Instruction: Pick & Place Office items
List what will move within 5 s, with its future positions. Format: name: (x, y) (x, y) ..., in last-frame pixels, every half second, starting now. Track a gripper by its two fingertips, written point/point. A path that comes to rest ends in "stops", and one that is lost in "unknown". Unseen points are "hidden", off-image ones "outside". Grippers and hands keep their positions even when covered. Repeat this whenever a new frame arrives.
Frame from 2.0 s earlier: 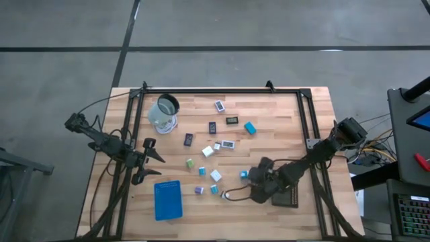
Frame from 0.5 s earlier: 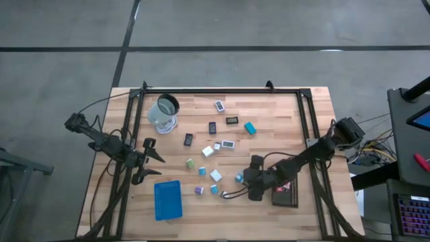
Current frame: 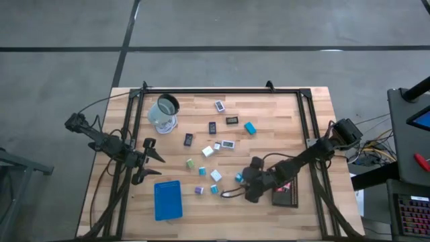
blue pencil sharpener: (239, 177) (239, 176) (240, 176) (240, 175) (240, 175) (241, 174) (252, 172) (269, 180) (283, 186) (282, 188) (280, 190)
robot's right gripper: (240, 185)/(242, 174) (238, 180)/(242, 171) (238, 180)/(242, 171) (239, 178)/(241, 173) (239, 179)/(241, 173) (240, 177)/(242, 172) (251, 176)/(252, 170) (270, 183)/(271, 177) (284, 191)/(287, 186) (283, 192)/(286, 188) (281, 194)/(284, 191)

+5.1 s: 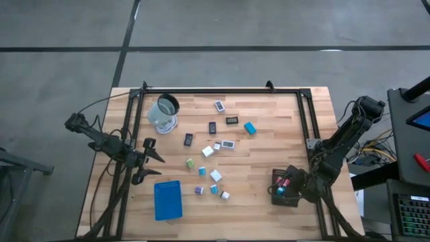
blue pencil sharpener: (280, 190) (280, 190) (279, 190) (279, 194) (279, 199) stops
robot's right gripper: (281, 195)/(284, 191) (281, 195)/(283, 191) (281, 195)/(284, 191) (281, 195)/(284, 191) (280, 196)/(285, 190) (280, 196)/(285, 191) (279, 194)/(284, 187) (271, 168)/(275, 158) (258, 150)/(264, 140) (245, 158)/(249, 146) (229, 175)/(232, 164)

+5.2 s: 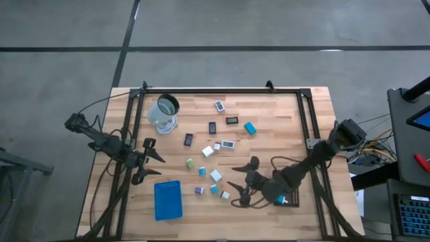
purple and white pencil sharpener: (225, 195) (225, 195) (225, 195) (225, 195) (225, 195) (225, 195) (225, 195) (225, 194) (225, 193) (227, 191) (245, 184)
robot's right gripper: (227, 182)/(231, 169) (229, 194)/(232, 182) (222, 200)/(226, 189) (222, 201)/(226, 190) (222, 200)/(226, 190) (222, 200)/(225, 190) (222, 198)/(225, 191) (223, 197)/(224, 192) (222, 197)/(224, 191) (224, 196)/(226, 190) (243, 189)/(244, 182)

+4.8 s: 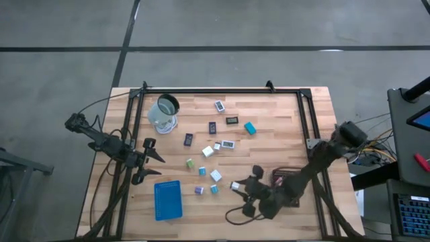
purple and white pencil sharpener: (234, 186) (261, 182) (284, 192) (286, 193) (288, 195) hidden hidden hidden (291, 199) stops
robot's right gripper: (233, 190)/(235, 184) (260, 186)/(261, 179) (284, 197)/(286, 191) (288, 197)/(292, 193) (290, 200)/(294, 197) (289, 202)/(294, 198) (288, 203)/(294, 198) (288, 203)/(294, 198) (289, 203)/(295, 198) (284, 193)/(290, 186) (267, 173)/(273, 166)

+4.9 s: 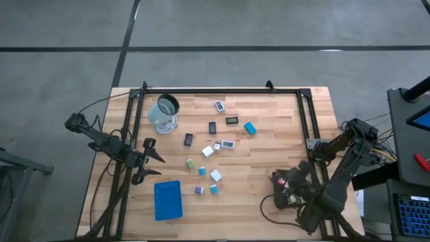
robot's right gripper: (270, 177)/(276, 170) (255, 157)/(263, 151) (249, 141)/(257, 137) (246, 136)/(254, 132) (246, 136)/(254, 131) (248, 134)/(256, 129) (242, 143)/(249, 137) (228, 158)/(234, 151) (216, 173)/(220, 167) (209, 188)/(214, 181) (209, 193)/(215, 187)

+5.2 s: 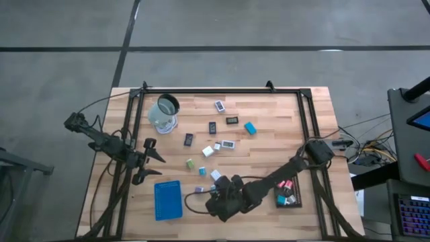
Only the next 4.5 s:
robot's right gripper: (210, 193)/(216, 187) (211, 192)/(217, 186) (211, 192)/(217, 187) (219, 198)/(224, 191) (216, 202)/(221, 195) (211, 199)/(216, 193) (211, 198)/(216, 191) (214, 197)/(219, 191) (213, 197)/(218, 190) (212, 196)/(219, 187)

